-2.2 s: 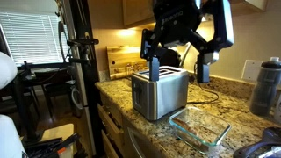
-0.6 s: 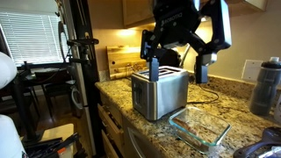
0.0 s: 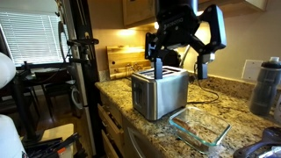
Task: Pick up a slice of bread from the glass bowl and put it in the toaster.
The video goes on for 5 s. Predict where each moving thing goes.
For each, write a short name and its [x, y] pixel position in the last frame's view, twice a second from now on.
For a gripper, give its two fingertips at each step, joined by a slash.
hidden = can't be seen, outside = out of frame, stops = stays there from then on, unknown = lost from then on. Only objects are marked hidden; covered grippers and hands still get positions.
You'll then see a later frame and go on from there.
gripper: [200, 80]/[160, 80] [210, 81]/[171, 81] [206, 77]/[172, 77] [202, 80]/[173, 79] [201, 89]/[174, 85] [201, 98]/[176, 92] [202, 108]/[177, 99] [206, 113]/[181, 103] [208, 114]/[182, 103] [200, 112]/[180, 102] [188, 112]/[176, 102]

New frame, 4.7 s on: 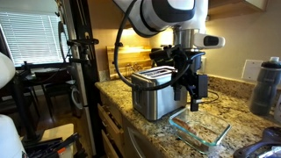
gripper: [193, 111]/[178, 101] [185, 115]/[176, 104] [187, 115]/[182, 103] [188, 114]/[187, 102] [183, 113]/[187, 102] [183, 114]/[187, 102] [185, 116]/[191, 104] [188, 120]/[196, 109] [191, 123]/[200, 111] [189, 123]/[199, 112] [184, 125]/[194, 114]

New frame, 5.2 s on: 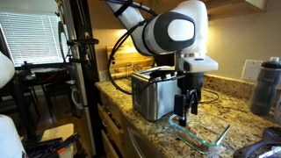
slice of bread: [188, 133] [188, 133] [188, 133] [188, 133] [189, 132] [189, 131] [190, 131] [194, 128] [201, 125] [205, 123] [206, 120]
gripper: [183, 126]/[194, 115] [179, 127]/[190, 116] [175, 128]/[186, 117] [177, 128]/[184, 121] [180, 126]/[183, 123] [182, 123]/[185, 120] [183, 121]/[185, 120] [188, 119]/[189, 118] [194, 114]/[195, 113] [198, 114]/[199, 112] [201, 110]/[202, 109]

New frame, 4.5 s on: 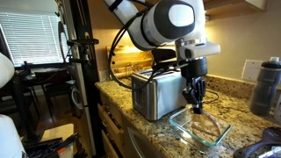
slice of bread: [205, 123] [206, 120] [206, 116] [206, 113] [205, 110] [206, 110] [208, 109] [211, 106] [213, 102] [211, 96] [207, 90]
gripper: [198, 113]/[199, 112] [200, 111]/[202, 109] [202, 106]/[203, 105] [197, 104]/[198, 102] [196, 100]/[197, 99] [197, 100]/[197, 99] [201, 100]/[200, 99] [204, 98]/[203, 97] [209, 93]/[207, 92] [209, 87]/[206, 86] [205, 80]/[202, 80]

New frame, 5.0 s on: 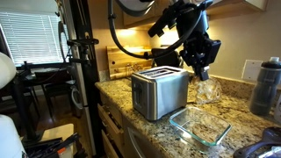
slice of bread: [207, 90] [200, 86] [194, 82] [191, 79] [188, 76] [184, 73] [178, 70] [174, 67] [172, 63] [166, 62] [161, 61]
gripper: [205, 80]/[202, 80] [198, 75]/[195, 75] [193, 72]/[191, 72] [189, 69]/[187, 69] [187, 66]/[185, 66] [184, 63]/[182, 63] [176, 62]/[174, 62] [172, 59]/[170, 59] [172, 55]/[170, 55] [165, 54]/[163, 55] [160, 53]/[158, 54]

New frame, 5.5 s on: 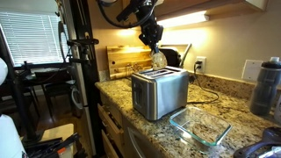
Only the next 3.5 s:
slice of bread: [159, 61] [157, 61] [156, 61] [155, 62] [154, 63] [153, 64] [152, 66] [152, 67]
gripper: [157, 53]/[156, 53] [156, 53]/[154, 54] [155, 54]/[153, 54] [154, 54]/[153, 55] [152, 55]/[151, 56] [152, 57]/[150, 57] [151, 59]/[150, 59] [151, 59]/[149, 60]

